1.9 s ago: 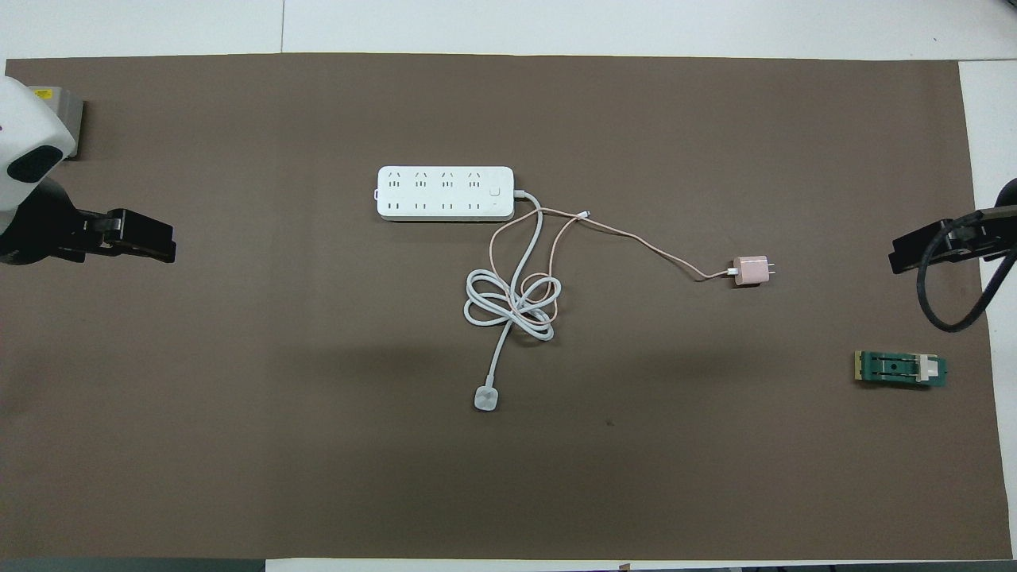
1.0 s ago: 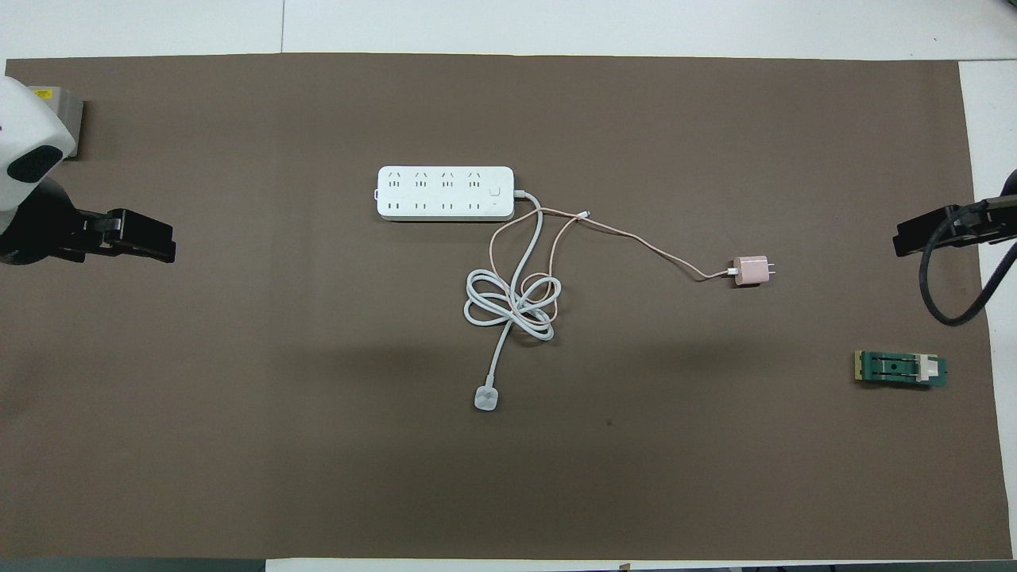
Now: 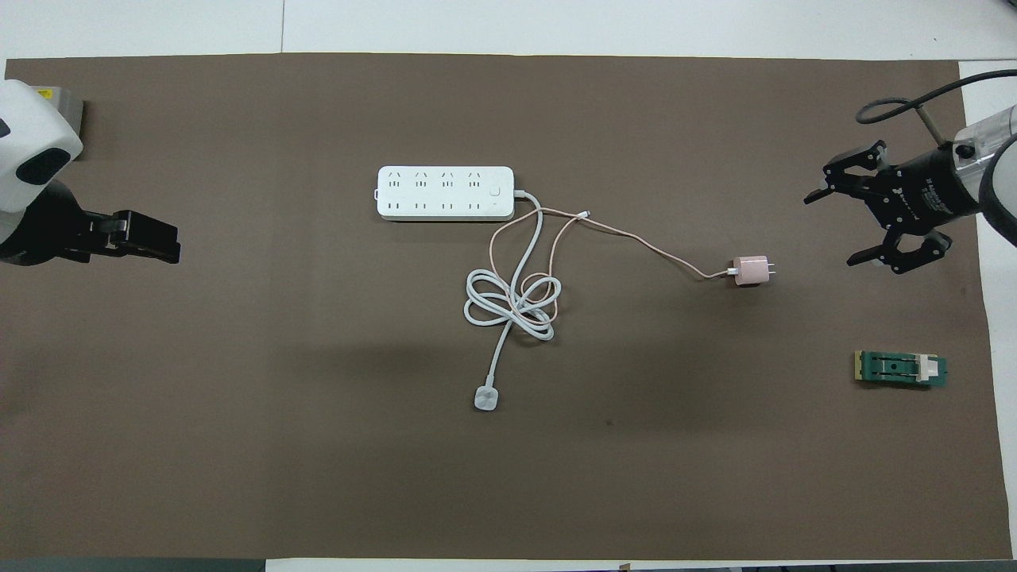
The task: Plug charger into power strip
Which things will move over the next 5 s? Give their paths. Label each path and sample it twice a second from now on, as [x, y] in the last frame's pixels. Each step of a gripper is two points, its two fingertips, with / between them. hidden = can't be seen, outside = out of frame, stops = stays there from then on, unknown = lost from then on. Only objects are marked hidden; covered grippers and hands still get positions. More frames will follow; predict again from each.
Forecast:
pink charger: [752, 270] [752, 270] [752, 270] [752, 270] [751, 267] [750, 262] [720, 226] [630, 201] [553, 202] [495, 218] [476, 220]
robot's left gripper: [170, 251]/[86, 252] [198, 251]/[120, 252] [271, 259]/[203, 253] [259, 272]/[200, 249] [297, 265]/[236, 266] [332, 259]/[279, 276] [348, 228]/[321, 255] [368, 206]/[357, 227] [402, 202]/[403, 222] [432, 210]/[432, 221] [443, 218]/[441, 224]
robot's right gripper: [848, 257]/[808, 200] [805, 264]/[784, 206] [778, 277]/[764, 223] [763, 281]/[750, 227] [754, 284]/[743, 238] [749, 276]/[742, 249] [719, 242]/[712, 213] [627, 219]/[623, 189] [549, 221]/[548, 190] [490, 238]/[488, 207] [474, 239]/[474, 207]

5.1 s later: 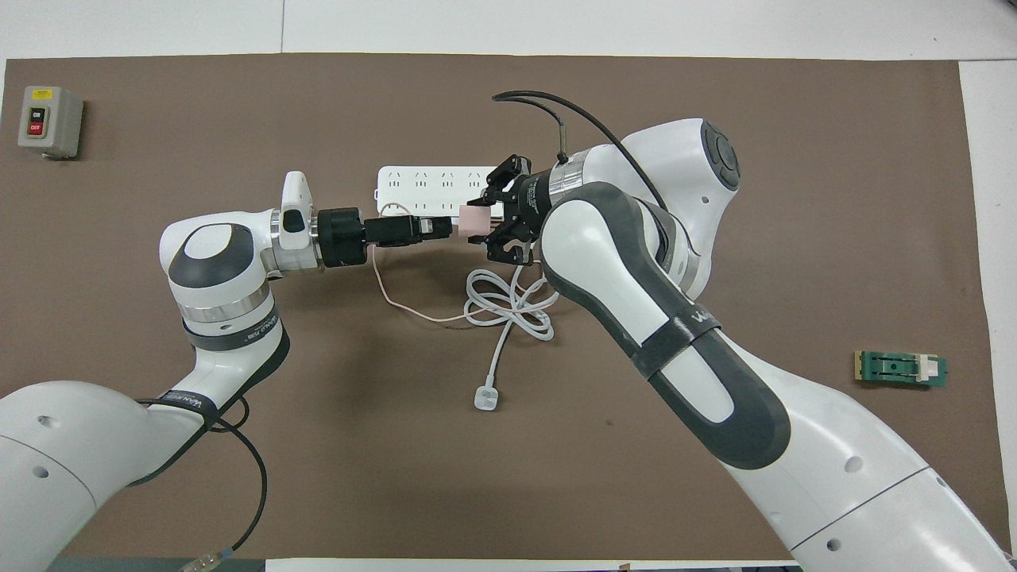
pink charger: [475, 219] [475, 219] [475, 219] [475, 219] [475, 219] [475, 217] [475, 216] [471, 213] [396, 207] [292, 201] [282, 189]
robot's left gripper: [449, 222]/[446, 227] [458, 228]/[455, 233] [461, 214]/[461, 223] [475, 212]/[475, 223] [476, 209]/[477, 221] [479, 209]/[480, 219] [480, 211]/[480, 217] [479, 211]/[478, 216] [418, 199]/[415, 203] [263, 201]/[258, 199] [296, 201]/[286, 192]
robot's right gripper: [475, 238]/[474, 207] [474, 237]/[474, 206] [474, 237]/[474, 205] [474, 237]/[474, 205] [474, 237]/[474, 205] [476, 236]/[476, 204] [475, 234]/[476, 202] [483, 239]/[486, 177] [574, 185]/[581, 120] [684, 187]/[670, 115] [812, 188]/[750, 158]

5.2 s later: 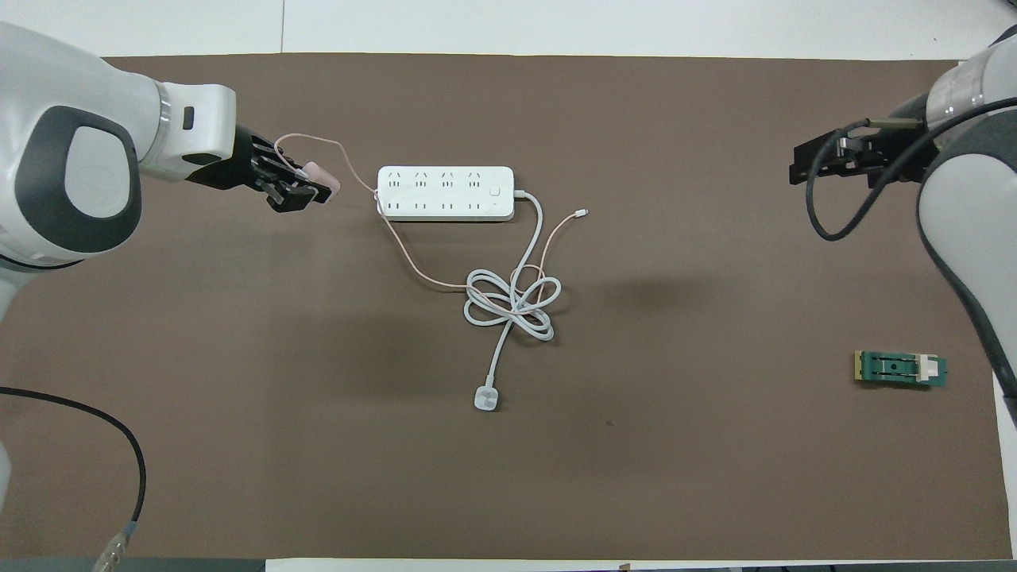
pink charger: [319, 180] [311, 146] [376, 178] [384, 193] [372, 188] [373, 189] [380, 192] [385, 194] stops
robot's left gripper: [323, 192]/[313, 178] [308, 157]/[302, 137] [373, 186]/[369, 166] [382, 207]/[380, 188] [368, 198]/[366, 179] [368, 199]/[367, 180] [376, 207]/[374, 188] [383, 210]/[381, 192] stops
robot's right gripper: [875, 180]/[801, 178] [962, 258]/[872, 264] [970, 257]/[879, 267] [979, 277]/[886, 286] stops

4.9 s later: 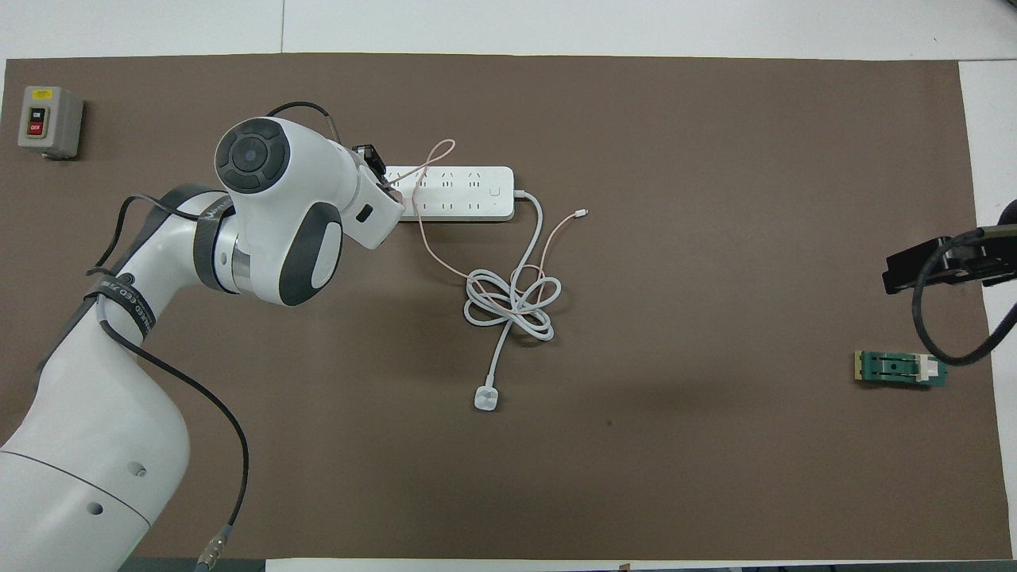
robot's left gripper: [390, 210]/[388, 192] [391, 211]/[389, 193] [391, 210]/[390, 192] [391, 209]/[390, 192] [390, 209]/[389, 192] [390, 209]/[389, 192] [390, 209]/[390, 192] [390, 209]/[390, 192] [392, 215]/[391, 193] [398, 223]/[395, 170] [380, 208]/[376, 148]

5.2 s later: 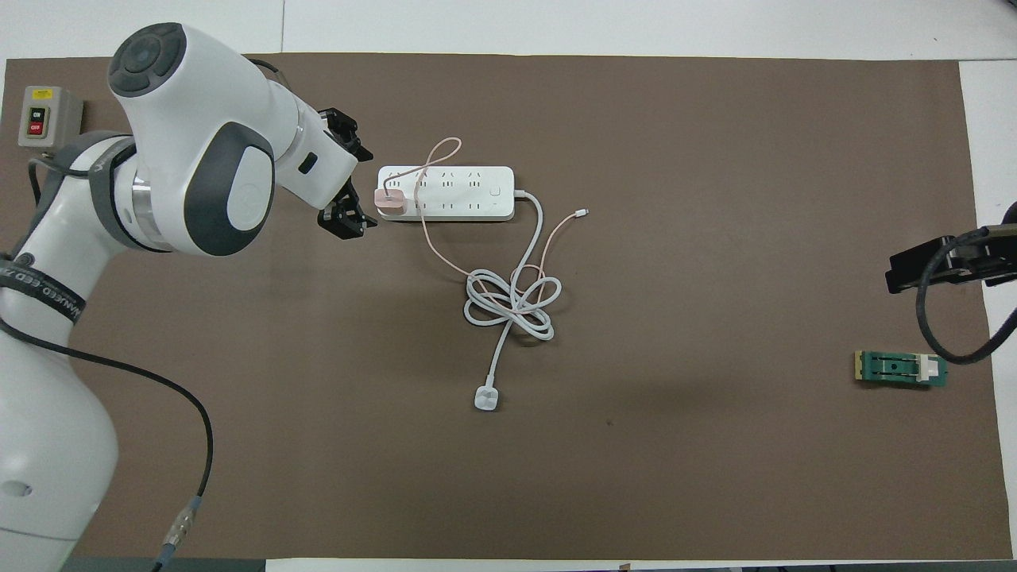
robot's left gripper: [368, 221]/[363, 160] [290, 223]/[270, 161] [210, 213]/[162, 168] [203, 202]/[135, 178] [206, 197]/[135, 187] [196, 208]/[125, 202] [188, 219]/[116, 214] [185, 228]/[110, 222] stops

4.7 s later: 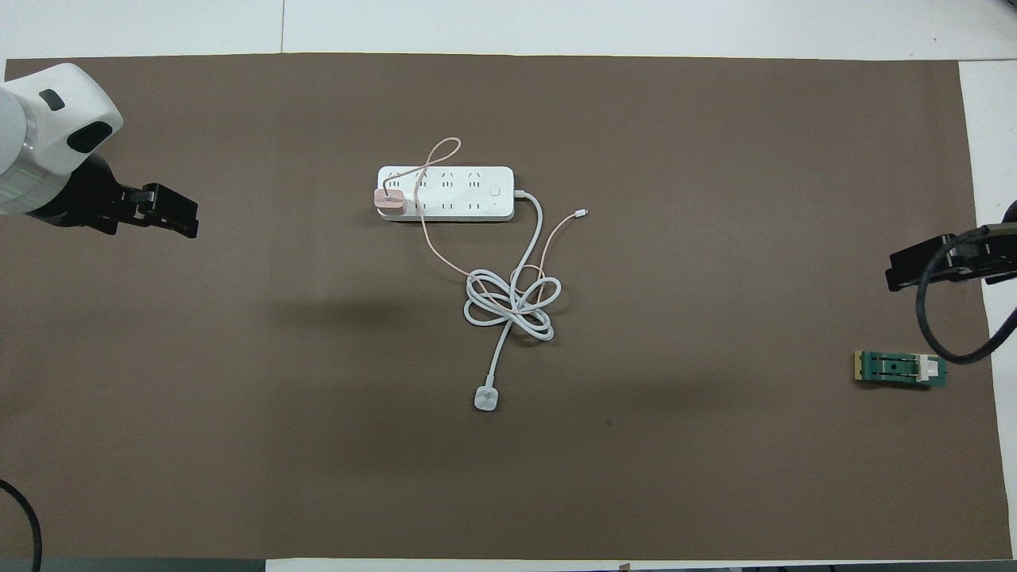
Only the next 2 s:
robot's left gripper: [188, 227]/[112, 225] [187, 228]/[111, 226] [187, 233]/[110, 233] [195, 240]/[117, 238] [185, 257]/[104, 256]

